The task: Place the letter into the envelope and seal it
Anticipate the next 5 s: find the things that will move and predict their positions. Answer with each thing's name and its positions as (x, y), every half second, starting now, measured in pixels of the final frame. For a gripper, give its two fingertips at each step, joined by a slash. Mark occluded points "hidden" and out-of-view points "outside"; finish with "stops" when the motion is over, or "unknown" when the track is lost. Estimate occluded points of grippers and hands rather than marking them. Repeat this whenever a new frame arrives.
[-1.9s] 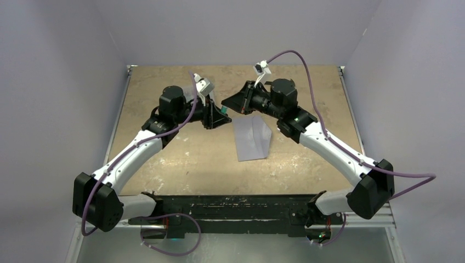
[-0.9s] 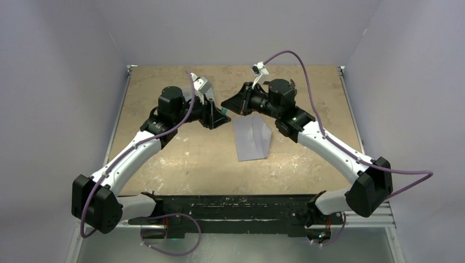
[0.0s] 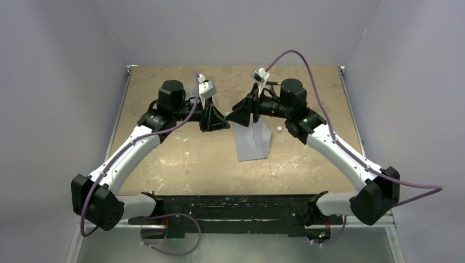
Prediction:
green and white glue stick: (227, 120) (226, 128) (222, 120) (220, 104) (227, 131) (227, 136) (227, 132) (227, 130) (223, 124) (223, 120) (219, 111)
robot's left gripper: (229, 122)/(230, 125) (229, 130)/(229, 133) (225, 122)/(226, 125) (216, 105)/(217, 109) (228, 133)/(228, 137) (229, 137)/(228, 141) (229, 133)/(229, 137) (229, 131)/(228, 135) (226, 123)/(227, 127) (226, 119)/(226, 123) (217, 110)/(218, 115)
robot's right gripper: (226, 117)/(232, 108) (227, 123)/(229, 116) (225, 113)/(225, 113) (218, 97)/(224, 102) (245, 113)/(255, 104) (233, 135)/(235, 125) (230, 134)/(231, 126) (228, 124)/(228, 124) (224, 121)/(229, 115) (227, 116)/(227, 116) (221, 109)/(221, 110)

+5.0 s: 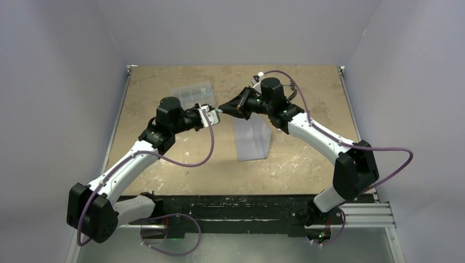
green and white glue stick: (219, 110) (224, 119) (230, 133) (230, 130) (225, 121) (226, 120) (227, 117) stops
robot's left gripper: (216, 110)/(218, 114) (224, 120)/(225, 124) (232, 134)/(233, 137) (232, 132)/(232, 135) (228, 123)/(228, 127) (229, 120)/(230, 124) (229, 118)/(230, 122) (228, 115)/(229, 119) (218, 105)/(225, 120) (225, 119)/(227, 125) (224, 116)/(226, 122)
robot's right gripper: (221, 109)/(221, 109) (227, 106)/(238, 107) (232, 129)/(239, 118) (233, 130)/(235, 126) (231, 120)/(231, 120) (226, 109)/(233, 114) (226, 112)/(231, 114) stops

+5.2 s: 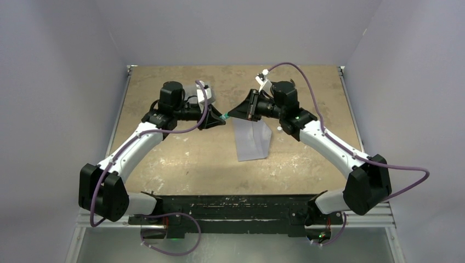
green and white glue stick: (226, 116) (225, 114) (225, 113) (234, 113) (251, 114) hidden hidden hidden hidden hidden hidden
robot's left gripper: (225, 118)/(226, 122) (226, 118)/(227, 122) (226, 113)/(227, 116) (222, 104)/(229, 121) (202, 102)/(218, 108) (238, 125)/(240, 124) (243, 127)/(243, 127) (242, 126)/(242, 126) (242, 123)/(243, 123) stops
robot's right gripper: (229, 113)/(230, 114) (224, 112)/(229, 114) (223, 112)/(226, 113) (224, 113)/(226, 113) (250, 111)/(253, 111) (254, 131)/(258, 131) (252, 134)/(255, 134) (250, 131)/(254, 131) (249, 124)/(252, 124) (251, 133)/(254, 132) (253, 125)/(256, 124)

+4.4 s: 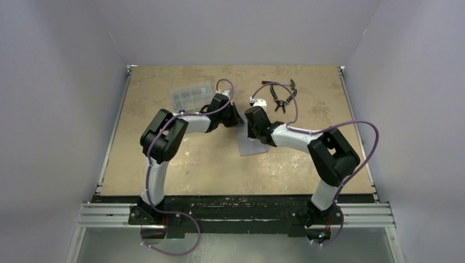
green and white glue stick: hidden hidden hidden hidden hidden (248, 116) (247, 117) (244, 119) (242, 121) (240, 126) (239, 128)
robot's left gripper: (242, 123)/(242, 122) (242, 122)/(243, 122) (243, 122)/(243, 122) (242, 127)/(243, 127) (238, 124)/(245, 124) (225, 109)/(237, 111) (237, 115)/(245, 121) (244, 122)/(245, 123) (241, 123)/(242, 126) (240, 128)/(241, 131) (239, 129)/(241, 132)
robot's right gripper: (250, 131)/(254, 130) (253, 128)/(257, 127) (250, 116)/(254, 116) (251, 124)/(255, 124) (246, 115)/(250, 115) (249, 107)/(252, 108) (240, 110)/(243, 111) (241, 113)/(244, 114) (241, 117)/(249, 115) (239, 123)/(243, 122) (238, 126)/(240, 125)

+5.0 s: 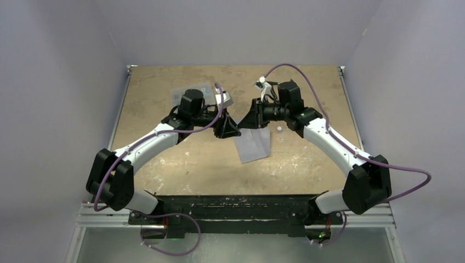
green and white glue stick: (239, 128) (254, 121) hidden hidden hidden hidden hidden hidden hidden hidden hidden
robot's left gripper: (239, 127)/(241, 133) (229, 111)/(237, 118) (238, 125)/(239, 125) (241, 122)/(242, 122) (243, 121)/(244, 121) stops
robot's right gripper: (238, 126)/(240, 125) (252, 119)/(255, 118) (252, 131)/(256, 130) (251, 136)/(255, 135) (248, 131)/(252, 130) (246, 131)/(250, 131) (247, 137)/(251, 136) (249, 127)/(253, 126) (249, 137)/(252, 136) (247, 129)/(251, 128) (249, 127)/(253, 127)

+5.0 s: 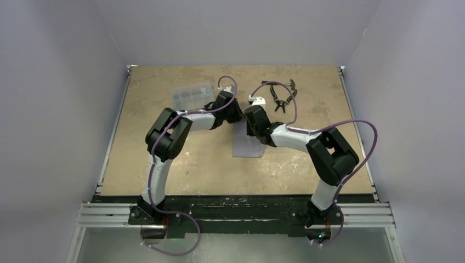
green and white glue stick: hidden hidden (274, 122) (279, 122) (283, 119) (286, 115) (286, 115) hidden hidden hidden (286, 115)
robot's left gripper: (243, 119)/(244, 118) (243, 118)/(244, 118) (237, 118)/(245, 116) (225, 126)/(236, 125) (223, 130)/(234, 129) (227, 131)/(234, 130) (230, 139)/(236, 139) (231, 142)/(234, 142) (233, 140)/(235, 140) (235, 138)/(237, 138) (236, 138)/(237, 138)
robot's right gripper: (249, 128)/(252, 128) (249, 137)/(252, 137) (269, 120)/(272, 121) (277, 121)/(279, 123) (279, 116)/(284, 123) (286, 112)/(291, 117) (271, 127)/(275, 129) (274, 139)/(274, 139) (262, 136)/(263, 136) (255, 135)/(255, 135) (251, 134)/(252, 134)

